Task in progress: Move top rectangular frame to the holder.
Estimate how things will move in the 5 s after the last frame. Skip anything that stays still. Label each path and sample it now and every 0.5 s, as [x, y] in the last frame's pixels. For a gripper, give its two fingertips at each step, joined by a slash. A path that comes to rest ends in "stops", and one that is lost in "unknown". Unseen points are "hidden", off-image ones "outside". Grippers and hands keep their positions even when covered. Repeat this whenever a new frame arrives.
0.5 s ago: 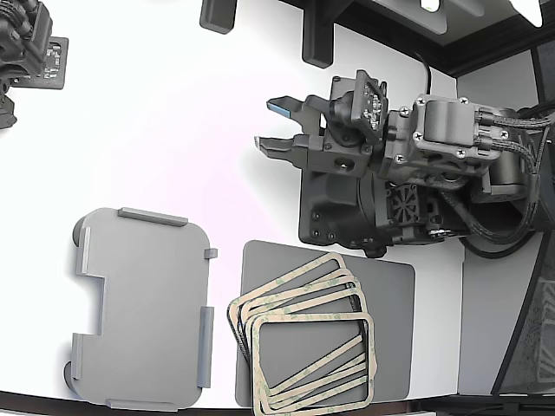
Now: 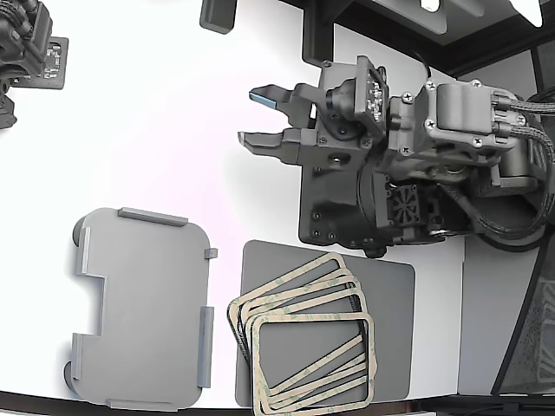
beige rectangular frame: [313, 365] [313, 365] [313, 365] [313, 365] [313, 365] [313, 365] [313, 365] [313, 365] [269, 357] [214, 347] [159, 337]
right gripper: [250, 94]/[239, 138] [280, 173]/[273, 213] [310, 252]/[306, 288] [323, 300]/[321, 333] [310, 302]/[308, 333] [305, 303]/[302, 331] [302, 310]/[300, 326] [301, 315]/[300, 321] [272, 311]/[271, 316] [237, 306]/[234, 310] [201, 300]/[198, 304]

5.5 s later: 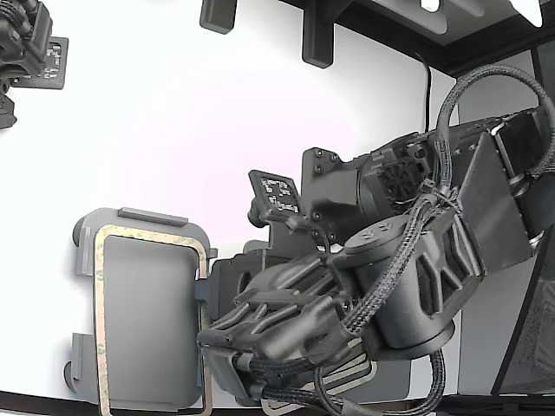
beige rectangular frame: [154, 324] [153, 312] [148, 311] stops
right gripper: [197, 288]/[193, 290] [197, 276]/[193, 277] [194, 276]/[191, 278] [195, 276]/[191, 279] [196, 276]/[192, 279] [195, 274]/[189, 278] [188, 260]/[170, 270] [247, 130]/[229, 166] [252, 123]/[238, 161] [258, 116]/[248, 155] [262, 111]/[255, 151]

